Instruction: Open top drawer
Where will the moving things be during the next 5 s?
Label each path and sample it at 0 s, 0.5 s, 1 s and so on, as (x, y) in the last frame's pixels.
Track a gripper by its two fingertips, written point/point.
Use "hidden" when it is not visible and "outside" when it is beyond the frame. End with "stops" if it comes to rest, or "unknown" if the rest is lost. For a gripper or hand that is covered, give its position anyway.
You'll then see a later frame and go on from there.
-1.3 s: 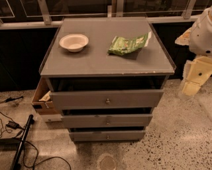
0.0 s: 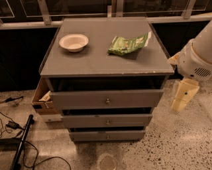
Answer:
robot gripper: (168, 61)/(174, 112) (164, 66)/(170, 117) (159, 75)/(164, 123) (153, 83)/(156, 127) (146, 86)/(148, 129) (145, 87)/(146, 129) (144, 87)/(144, 129) (141, 87)/(142, 126) (139, 85)/(140, 122) (136, 84)/(137, 118) (133, 84)/(135, 116)

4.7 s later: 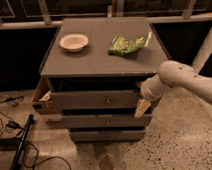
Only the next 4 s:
gray top drawer: (107, 94) (107, 94) (107, 94) (107, 94) (107, 95) (107, 96) (107, 99) (107, 101) (107, 104)
robot gripper: (135, 83)/(136, 117) (134, 84)/(135, 116) (134, 85)/(135, 117) (136, 86)/(138, 118) (139, 87)/(141, 119) (141, 90)/(148, 122) (142, 94)/(154, 124) (143, 98)/(158, 126) (144, 102)/(165, 129)

